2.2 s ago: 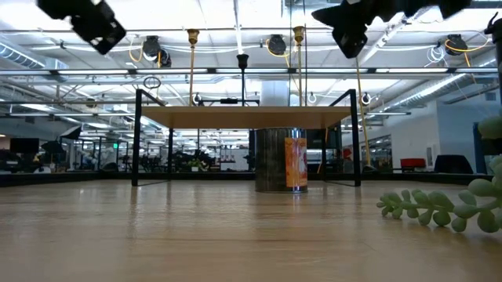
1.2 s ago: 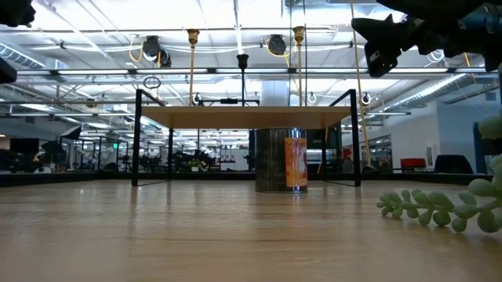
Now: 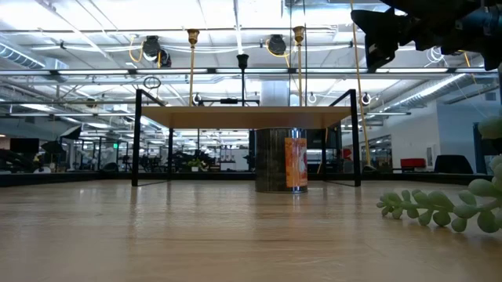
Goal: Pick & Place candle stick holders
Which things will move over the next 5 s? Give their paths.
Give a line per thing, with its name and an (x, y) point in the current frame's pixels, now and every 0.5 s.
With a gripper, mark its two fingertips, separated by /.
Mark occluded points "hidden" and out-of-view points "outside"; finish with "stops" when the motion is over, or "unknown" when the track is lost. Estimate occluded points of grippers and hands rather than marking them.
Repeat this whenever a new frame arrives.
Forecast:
shiny metal can holder with orange label: hidden hidden hidden (103, 39) (128, 56) (153, 73) (174, 86) stops
robot's left gripper: outside outside outside (126, 40)/(126, 40) (149, 49)/(149, 49) (159, 78)/(159, 78) (166, 81)/(167, 81) (169, 79)/(173, 78) (151, 39)/(154, 36) (138, 35)/(139, 32) (149, 70)/(149, 67)
robot's right gripper: (374, 2)/(355, 19) (375, 7)/(355, 22) (374, 7)/(355, 20) (374, 8)/(355, 20) (374, 10)/(355, 22) (375, 14)/(355, 26) (375, 13)/(356, 26) (360, 15)/(347, 25) (353, 5)/(343, 20) (324, 25)/(316, 41) (290, 52)/(293, 64)

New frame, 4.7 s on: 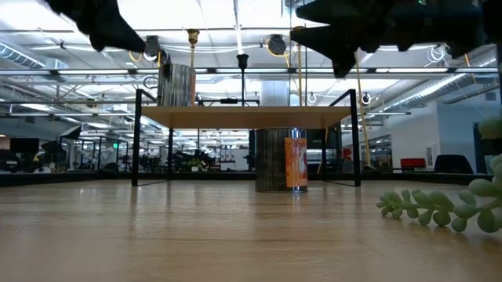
metal can holder with orange heart label: (281, 160) (281, 160) (281, 160) (281, 160) (285, 160) (297, 158) (276, 130) (237, 50) (242, 58) (256, 83) (259, 85)
robot's left gripper: (145, 50)/(145, 47) (148, 72)/(148, 69) stops
robot's right gripper: (306, 23)/(301, 40) (297, 74)/(303, 83) (295, 107)/(295, 109) (300, 119)/(297, 120) (309, 130)/(303, 128) (310, 133)/(310, 133) (287, 96)/(287, 96) (245, 14)/(245, 14) (257, 50)/(257, 50) (262, 60)/(262, 60) (260, 57)/(260, 58)

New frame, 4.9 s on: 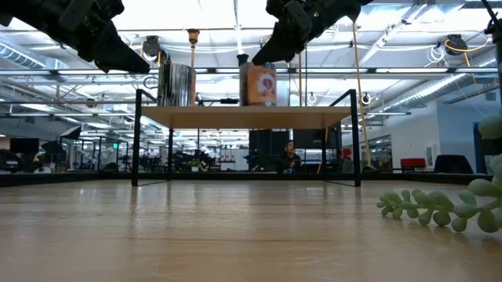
robot's right gripper: (262, 58)/(261, 59) (257, 47)/(257, 49) (294, 40)/(294, 42) (293, 81)/(294, 81) (284, 79)/(285, 79) (294, 57)/(294, 57) (312, 13)/(309, 16) outside/(395, 18) outside outside outside

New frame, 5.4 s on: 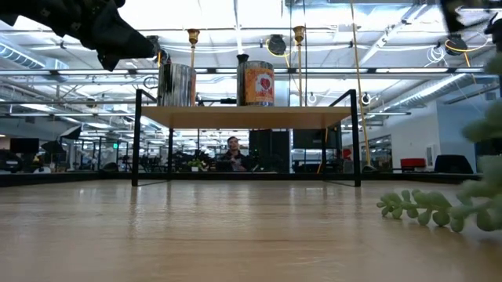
shiny silver can holder: (472, 9) (377, 16) (302, 31) (305, 71) (310, 83) stops
green succulent plant: (465, 179) (464, 171) (464, 164) stops
robot's left gripper: (154, 55)/(153, 49) (154, 55)/(153, 50) (154, 55)/(152, 50) (154, 55)/(152, 50) (154, 56)/(152, 51) (153, 58)/(151, 54) (153, 58)/(151, 54) (147, 41)/(145, 36) (121, 28)/(119, 23) (122, 67)/(120, 63) (121, 68)/(118, 65)
robot's right gripper: outside outside (311, 5)/(311, 5) (310, 56)/(310, 56) (313, 68)/(314, 68) (315, 74)/(315, 74) (312, 69)/(315, 70) (324, 11)/(325, 16) (373, 8)/(369, 14) (411, 25)/(405, 29) (416, 27)/(409, 31)

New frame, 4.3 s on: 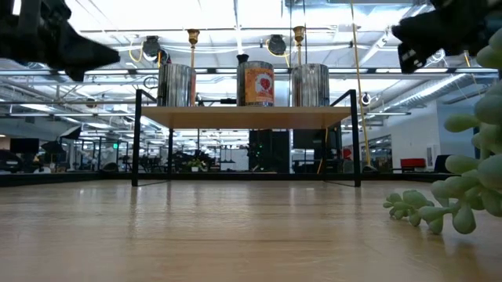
robot's left gripper: (121, 56)/(119, 52) (122, 68)/(120, 65) (120, 66)/(114, 63) stops
robot's right gripper: (397, 20)/(391, 24) (416, 26)/(409, 30) (416, 44)/(409, 48) stops

